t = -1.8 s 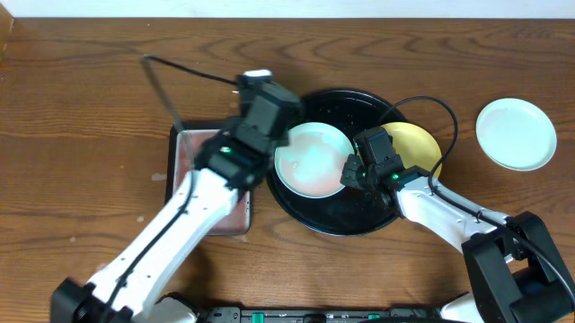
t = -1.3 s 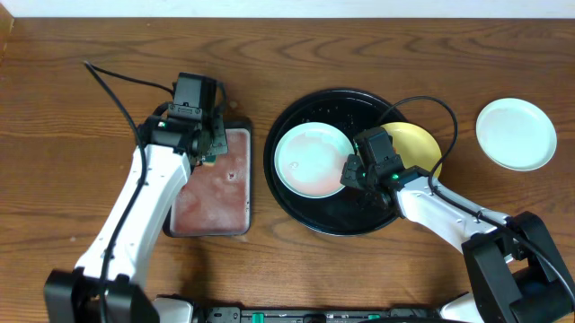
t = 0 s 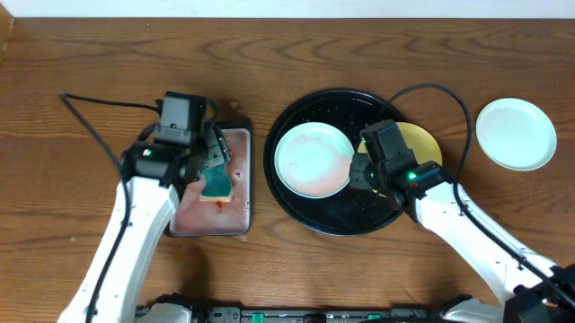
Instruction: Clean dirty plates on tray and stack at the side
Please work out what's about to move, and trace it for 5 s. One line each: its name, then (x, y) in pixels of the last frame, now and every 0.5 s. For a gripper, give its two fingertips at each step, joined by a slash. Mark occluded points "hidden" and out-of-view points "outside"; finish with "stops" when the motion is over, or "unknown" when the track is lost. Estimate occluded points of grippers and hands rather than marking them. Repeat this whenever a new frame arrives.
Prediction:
pale green plate: (314, 160) (314, 160) (311, 164) (318, 153) (334, 142) (342, 135) (342, 127) (343, 129) (340, 133) (337, 138) (354, 131)
robot's left gripper: (190, 143)/(225, 134) (189, 142)/(224, 133) (188, 141)/(224, 133) (188, 142)/(224, 133) (188, 142)/(224, 133) (188, 141)/(225, 133) (182, 135)/(218, 125) stops
robot's right gripper: (353, 170)/(369, 172) (339, 182)/(351, 186) (339, 178)/(339, 178) (358, 159)/(358, 159) (385, 141)/(385, 141) (374, 132)/(374, 132) (367, 127)/(367, 127) (363, 129)/(363, 129) (362, 128)/(362, 128) (353, 134)/(353, 134) (387, 128)/(387, 128)

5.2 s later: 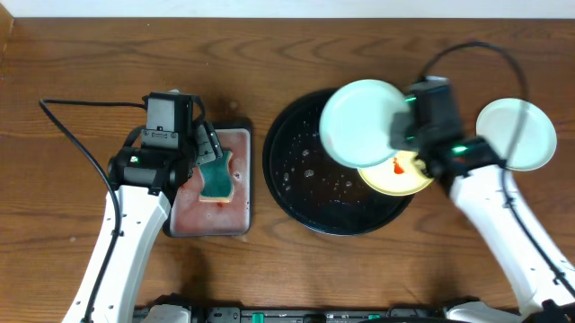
pale green plate: (365, 124) (477, 133) (534, 147) (535, 130) (512, 127) (519, 134) stops
robot's right gripper: (408, 123)/(408, 123) (525, 153)/(525, 153) (568, 178)/(568, 178) (559, 162)/(559, 162) (534, 157)/(534, 157) (542, 165)/(544, 172) (559, 134)/(566, 155) (462, 127)/(481, 140) (440, 161)/(459, 171) (424, 160)/(443, 169) (430, 168)/(430, 168)

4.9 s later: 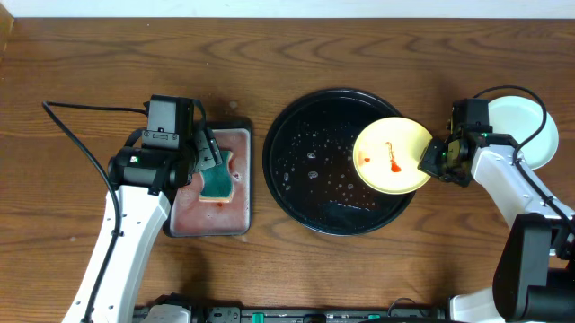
yellow plate: (395, 155) (360, 144) (348, 142) (343, 150) stops
green and yellow sponge: (217, 178) (217, 178) (217, 178) (217, 178) (217, 178) (217, 178) (218, 179) (219, 179) (215, 166) (209, 149) (206, 148)
robot's left gripper: (181, 146)/(217, 136) (181, 146)/(217, 136) (180, 148)/(217, 139) (180, 150)/(216, 141) (187, 175)/(222, 167) (203, 175)/(234, 171) (215, 172)/(234, 171) (216, 171)/(235, 170) (223, 172)/(225, 172) (219, 159)/(222, 159) (215, 155)/(218, 155)
robot's right gripper: (432, 169)/(432, 169) (398, 149)/(398, 149) (385, 147)/(385, 147) (378, 149)/(384, 151) (375, 149)/(385, 151) (375, 149)/(385, 152) (375, 150)/(385, 153) (375, 152)/(386, 155) (376, 154)/(386, 156) (379, 155)/(390, 158) (380, 155)/(399, 159)

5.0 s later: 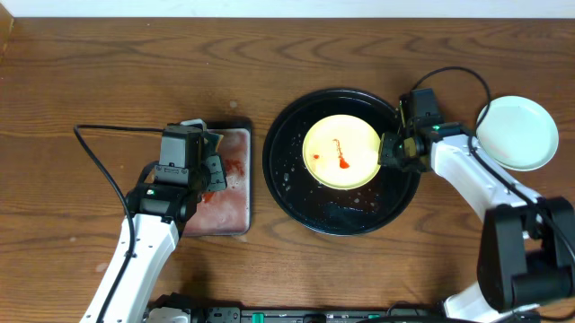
yellow plate: (342, 152) (342, 152) (342, 152) (341, 154) (317, 157) (309, 160) stops
green and yellow sponge: (206, 148) (206, 148) (206, 148) (251, 144) (295, 146) (306, 157) (304, 160) (297, 156) (295, 161) (298, 162) (300, 163)
robot's left gripper: (215, 155)/(218, 155) (215, 156)/(218, 155) (216, 156)/(218, 155) (257, 150)/(259, 151) (306, 148)/(308, 148) (320, 157)/(322, 156) (319, 160)/(321, 159) (305, 153)/(307, 153) (310, 167)/(312, 166) (299, 169)/(302, 169) (306, 161)/(308, 161)
robot's right gripper: (380, 155)/(399, 159) (370, 157)/(404, 161) (382, 157)/(390, 158) (379, 158)/(379, 158) (354, 161)/(354, 161) (347, 163)/(347, 163) stops

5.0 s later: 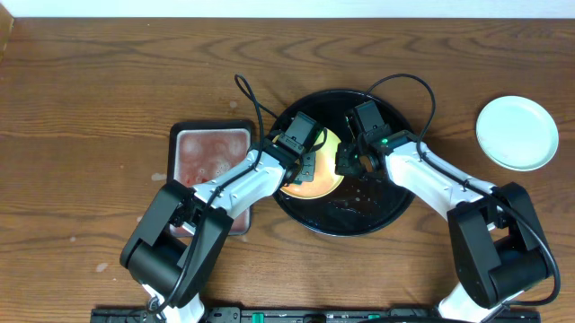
green and yellow sponge: (300, 163) (305, 166) (313, 168) (314, 166) (304, 155) (294, 145) (287, 141) (293, 139) (290, 148) (288, 157) (290, 166)
robot's left gripper: (306, 161)/(308, 161) (311, 166)/(313, 167) (327, 167)/(329, 167) (319, 160)/(322, 160) (296, 154)/(298, 154) (286, 141)/(288, 142) (286, 133)/(289, 133) (293, 132)/(296, 132) (292, 139)/(294, 139) (288, 154)/(290, 154) (293, 161)/(295, 161)

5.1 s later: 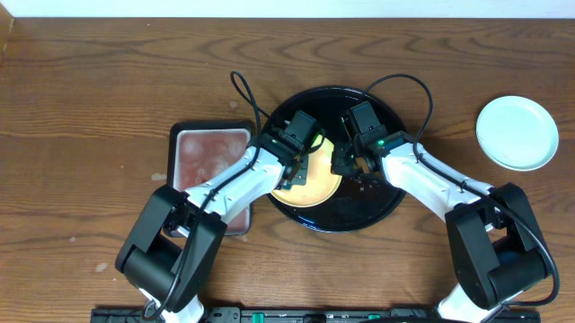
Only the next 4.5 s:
yellow plate: (303, 169) (301, 164) (300, 162) (300, 162) (300, 162) (300, 161) (322, 142) (345, 126) (362, 120) (376, 115)
green and yellow sponge: (291, 168) (296, 156) (276, 118) (252, 143) (229, 167) (210, 187) stops
robot's left gripper: (293, 165)/(295, 166) (293, 153)/(295, 153) (282, 128)/(285, 128) (218, 135)/(221, 135) (203, 169)/(222, 165) (200, 166)/(226, 160) (186, 153)/(215, 145) (186, 155)/(216, 148) (188, 152)/(217, 145) (188, 146)/(218, 139)
robot's right gripper: (341, 165)/(341, 165) (341, 165)/(341, 165) (340, 165)/(340, 165) (340, 165)/(340, 165) (342, 153)/(358, 155) (332, 163)/(347, 164) (342, 159)/(342, 159) (400, 123)/(400, 123) (405, 117)/(405, 117) (398, 107)/(398, 107)

